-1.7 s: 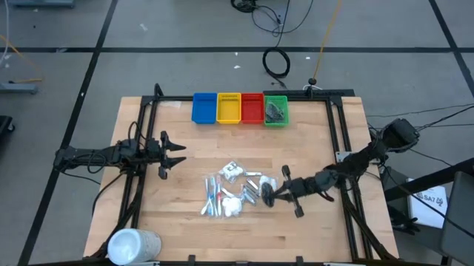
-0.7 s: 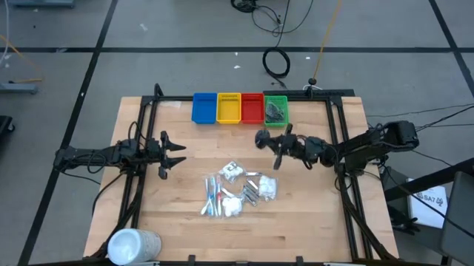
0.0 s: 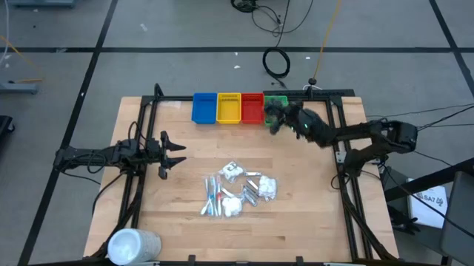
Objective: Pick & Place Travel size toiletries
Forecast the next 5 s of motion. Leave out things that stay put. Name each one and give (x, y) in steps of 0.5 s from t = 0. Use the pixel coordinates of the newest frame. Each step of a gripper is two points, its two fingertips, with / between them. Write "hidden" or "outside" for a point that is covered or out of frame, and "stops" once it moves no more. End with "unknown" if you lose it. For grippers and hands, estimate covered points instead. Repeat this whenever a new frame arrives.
bag of white cotton balls: (267, 187) (267, 187) (267, 187) (267, 187) (267, 187) (267, 187) (269, 185) (271, 183) stops
robot's right gripper: (271, 105)/(271, 105) (274, 104)/(274, 104) (272, 105)/(273, 104) (263, 107)/(268, 103) (253, 152)/(251, 146) (258, 191)/(254, 184) (265, 198)/(263, 186) (268, 187)/(268, 174) (271, 183)/(272, 171) (272, 180)/(272, 174) (271, 182)/(271, 182)

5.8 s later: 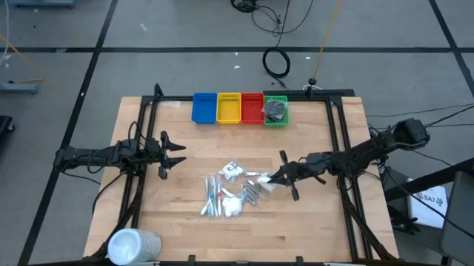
bag of white cotton balls: (267, 182) (257, 152) (252, 127) (250, 107) stops
robot's right gripper: (266, 181)/(266, 181) (256, 151)/(256, 151) (244, 120)/(244, 120) (246, 99)/(246, 99) (248, 99)/(248, 99) (248, 100)/(248, 99) (247, 101)/(249, 99) (247, 102)/(250, 99) (245, 102)/(248, 99) stops

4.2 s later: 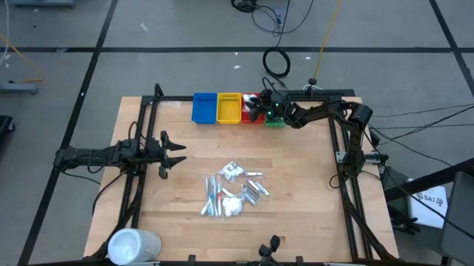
robot's right gripper: (245, 102)/(248, 99) (244, 102)/(248, 99) (241, 102)/(245, 98) (240, 128)/(242, 122) (277, 145)/(277, 143) (299, 150)/(299, 150) (298, 154)/(298, 154) (295, 158)/(295, 158) stops

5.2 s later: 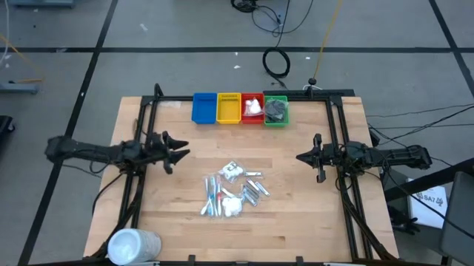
bag of small white items: (232, 171) (232, 171) hidden hidden hidden (234, 168) (244, 139) (252, 111) (251, 102) (252, 104) (252, 106)
robot's left gripper: (191, 144)/(192, 151) (223, 165)/(224, 175) (235, 166)/(238, 176) (230, 163)/(236, 176) (232, 165)/(235, 175) (235, 165)/(236, 167) (248, 133)/(249, 136) (251, 101)/(253, 104) (246, 99)/(248, 101) (249, 102)/(251, 104) (249, 103)/(253, 107)

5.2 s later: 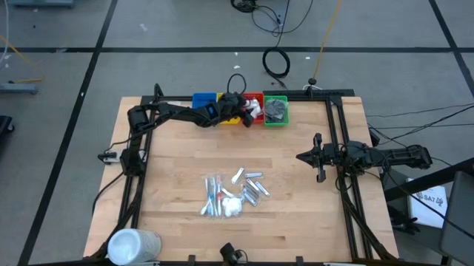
bag of white cotton balls: (232, 205) (232, 205) (232, 205) (232, 205) (233, 205) (233, 205) (235, 204) (239, 197) (249, 150) (248, 97) (248, 91)
robot's left gripper: (247, 103)/(253, 109) (245, 94)/(253, 103) (239, 139)/(241, 151) (238, 186)/(237, 201) (233, 195)/(234, 209) (233, 195)/(235, 209) (233, 200)/(234, 208) (238, 196)/(238, 197) (250, 144)/(250, 145) (241, 86)/(242, 87) (247, 91)/(248, 93)

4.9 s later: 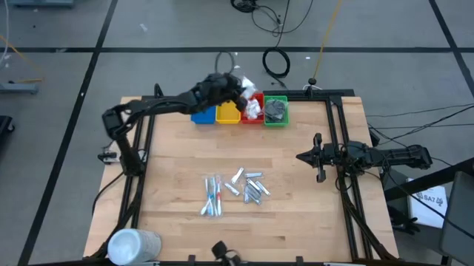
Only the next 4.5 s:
bag of white cotton balls: (246, 88) (253, 102) stops
robot's left gripper: (244, 87)/(245, 89) (253, 102)/(254, 103) (251, 103)/(252, 104) (250, 101)/(255, 107) (248, 88)/(255, 95) (236, 103)/(240, 116) (219, 131)/(222, 144) (196, 136)/(197, 150) (190, 139)/(192, 152) (191, 140)/(192, 152)
robot's right gripper: (295, 158)/(295, 157) (295, 158)/(295, 157) (295, 158)/(295, 157) (295, 158)/(295, 157) (295, 158)/(295, 157) (295, 158)/(295, 157) (295, 158)/(295, 157) (295, 158)/(295, 157) (299, 153)/(299, 153) (304, 149)/(304, 149)

